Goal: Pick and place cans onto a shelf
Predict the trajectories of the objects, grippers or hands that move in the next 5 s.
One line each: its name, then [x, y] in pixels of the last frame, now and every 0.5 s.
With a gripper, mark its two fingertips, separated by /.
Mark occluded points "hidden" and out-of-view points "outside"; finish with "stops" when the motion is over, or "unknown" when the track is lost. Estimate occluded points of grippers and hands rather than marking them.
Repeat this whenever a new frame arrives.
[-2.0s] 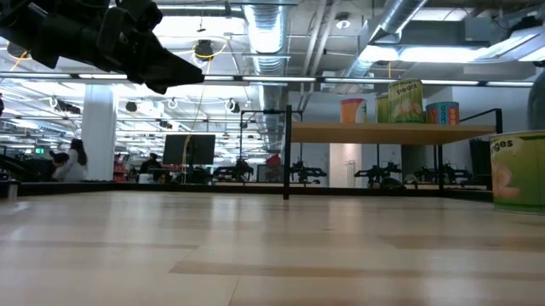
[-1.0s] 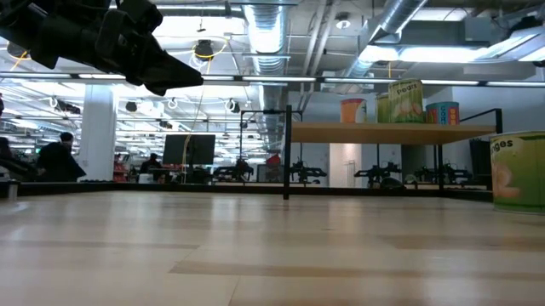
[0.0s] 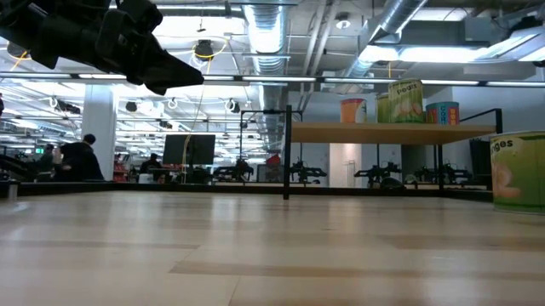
green can with red fruit label: hidden hidden [526, 44] [448, 58] [369, 71] [357, 82] [361, 92] [365, 103] stops
robot's right gripper: outside outside outside outside [367, 50]/[367, 50] [374, 67]/[374, 67] [381, 78]/[381, 78] [380, 90]/[378, 90] [378, 87]/[374, 87] [368, 72]/[365, 71] [346, 28]/[346, 28]

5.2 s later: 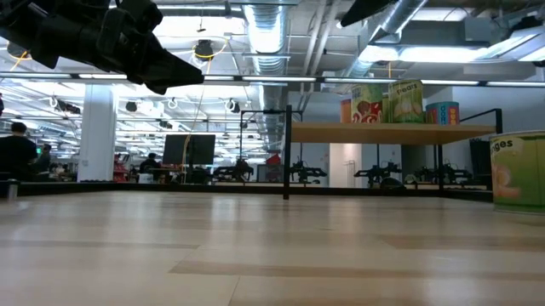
green oranges can: [524, 172] [524, 172] [524, 172] [524, 172] [524, 172] [524, 172] [524, 172] [524, 172] [523, 172] [509, 168] [484, 160]
robot's right gripper: [342, 23]/[342, 23] [332, 9]/[332, 9] [310, 12]/[310, 14] [276, 12]/[276, 12] [239, 35]/[239, 36] [403, 39]/[402, 42] [461, 64]/[460, 71] [510, 105]/[512, 108] [508, 139]/[514, 134] [497, 140]/[500, 138] [481, 129]/[482, 129]

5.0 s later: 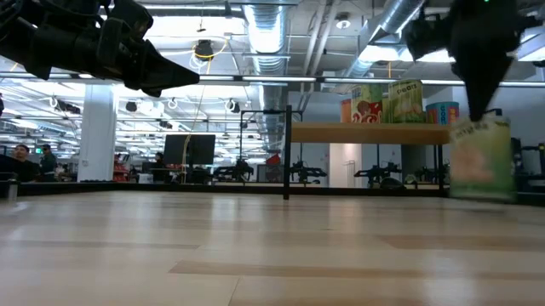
green oranges can: [482, 160] [356, 60] [326, 67] [319, 94] [316, 98] [316, 100] [318, 101] [318, 103] [318, 104] [315, 105] [313, 106]
robot's right gripper: [478, 125]/[478, 125] [376, 29]/[376, 29] [325, 36]/[325, 35] [328, 73]/[328, 73] [325, 79]/[325, 78] [326, 80]/[325, 80] [325, 80]/[323, 79] [321, 78]/[319, 77] [320, 57]/[320, 57] [315, 102]/[315, 102] [313, 108]/[314, 107]

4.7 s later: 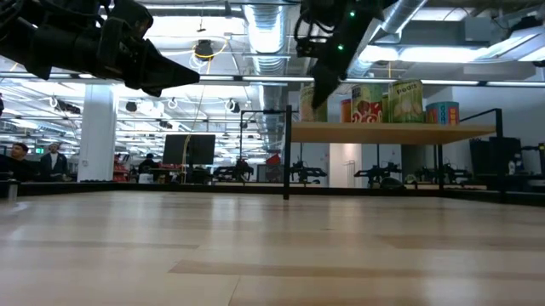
robot's left gripper: [199, 78]/[199, 78] [199, 79]/[199, 78] [199, 79]/[199, 78] [199, 79]/[199, 79] [198, 80]/[198, 80] [194, 74]/[193, 74] [103, 53]/[100, 51] outside outside outside outside
robot's right gripper: [312, 105]/[312, 105] [316, 107]/[316, 107] [310, 98]/[311, 98] [313, 98]/[313, 98] [312, 73]/[312, 73] [317, 10]/[317, 10] [345, 13]/[345, 13] [341, 16]/[341, 17] stops

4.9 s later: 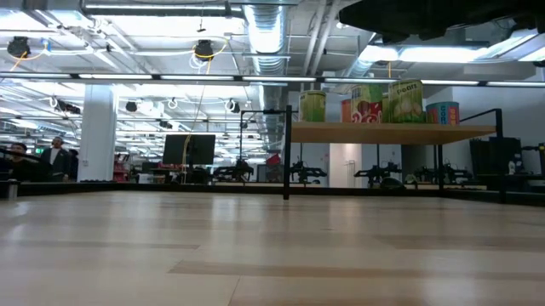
green oranges can: hidden hidden [229, 30] [288, 52] [313, 87] [316, 96] [315, 99] stops
robot's left gripper: outside outside [171, 20]/[171, 20] [268, 35]/[268, 35] [297, 80]/[297, 80] [303, 78]/[303, 78] [302, 86]/[303, 86] [300, 87]/[306, 83] [304, 39]/[306, 36] [333, 58]/[333, 57] [276, 52]/[276, 51]
robot's right gripper: [341, 18]/[341, 18] [342, 17]/[342, 17] outside [380, 7]/[380, 7] [381, 13]/[381, 13] [382, 14]/[381, 14] [382, 15]/[381, 16] [382, 17]/[382, 18] [381, 20]/[380, 20] [392, 24]/[392, 24] [407, 41]/[407, 41]

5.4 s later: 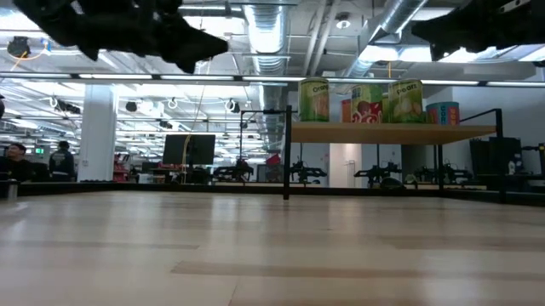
robot's left gripper: [229, 50]/[229, 49] [188, 47]/[187, 46] [159, 47]/[159, 47] [147, 54]/[147, 54] [148, 54]/[148, 54] [150, 82]/[150, 82] stops
robot's right gripper: [413, 30]/[413, 30] [416, 53]/[416, 53] [425, 60]/[425, 60] [417, 84]/[417, 84] [416, 90]/[416, 90] [413, 99]/[413, 99] [413, 106]/[412, 106] stops

